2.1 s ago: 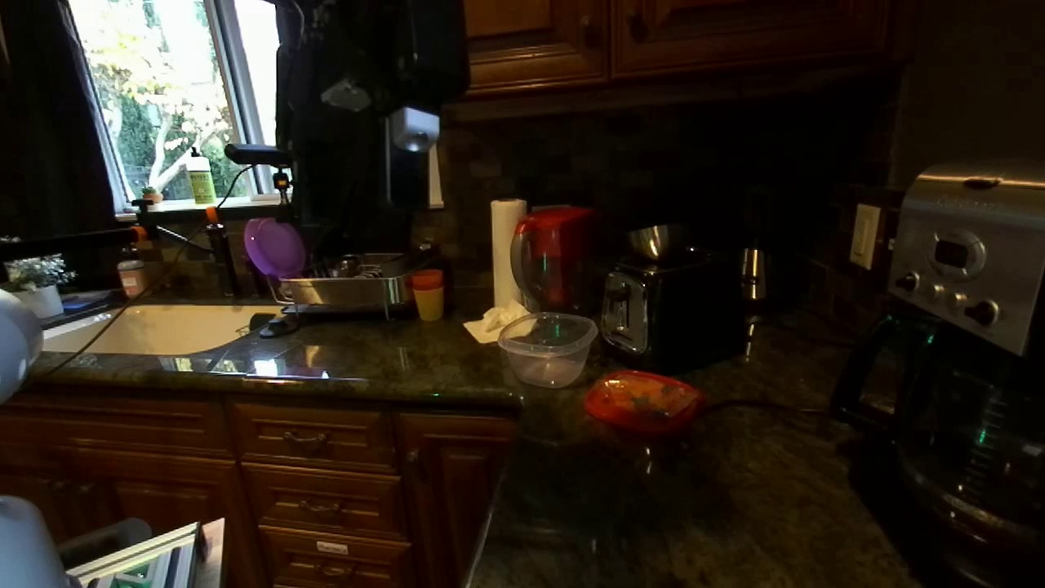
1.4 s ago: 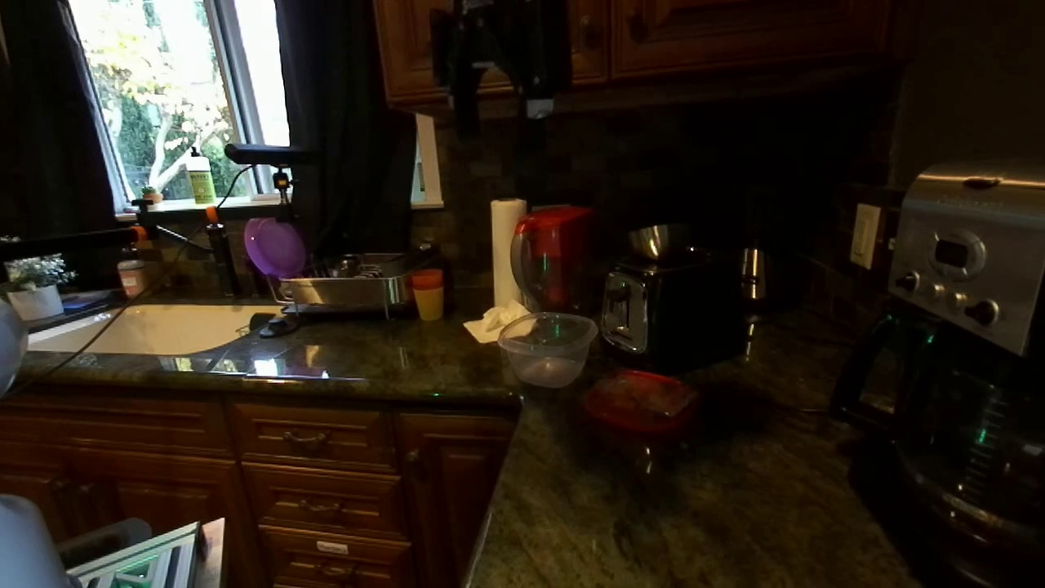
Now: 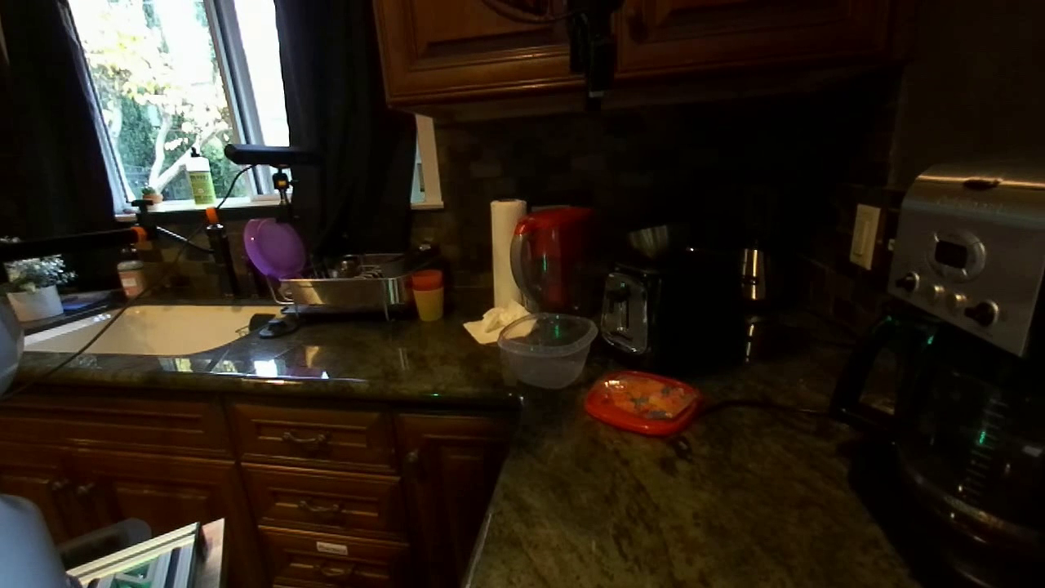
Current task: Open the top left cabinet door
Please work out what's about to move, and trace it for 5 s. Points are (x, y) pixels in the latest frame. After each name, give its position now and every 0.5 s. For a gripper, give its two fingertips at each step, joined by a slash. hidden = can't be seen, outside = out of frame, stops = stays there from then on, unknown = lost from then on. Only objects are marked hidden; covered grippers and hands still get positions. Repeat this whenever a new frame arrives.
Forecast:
black robot gripper: (589, 91)/(598, 108) (596, 65)/(603, 82) (596, 45)/(603, 61) (592, 37)/(599, 52) (590, 34)/(597, 49) (589, 35)/(596, 50) (586, 35)/(592, 50) stops

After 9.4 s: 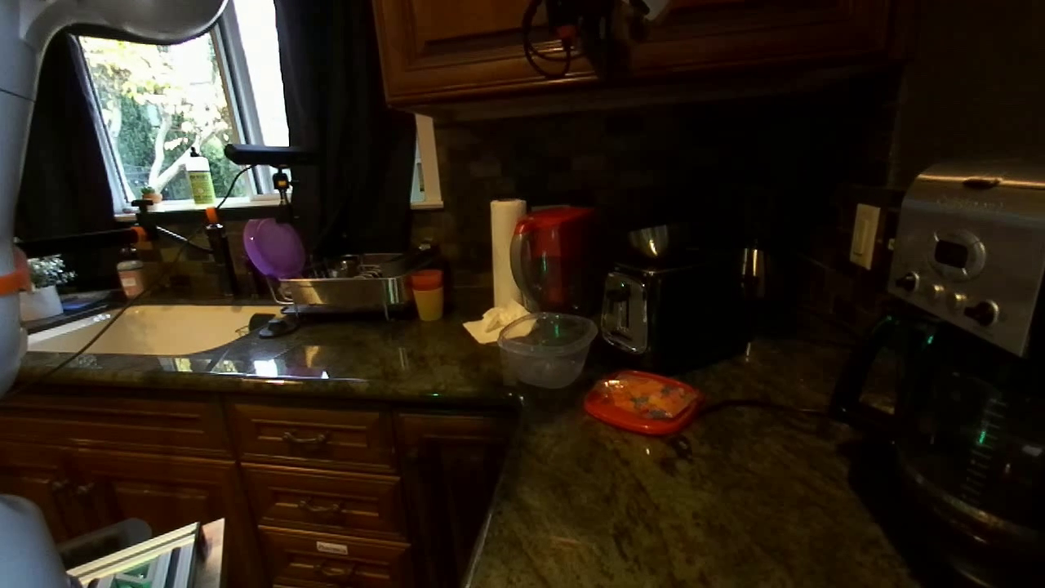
wooden cabinet door: (485, 42) (466, 41) (448, 40) (433, 39) (434, 39) (433, 39) (423, 39) (402, 39) (393, 39) (386, 39) (363, 39)
black robot gripper: (580, 28)/(588, 46) (548, 21)/(559, 39) (516, 14)/(531, 32) (502, 8)/(522, 25) (513, 11)/(532, 28) (505, 11)/(523, 28) (490, 8)/(508, 25) outside outside outside outside

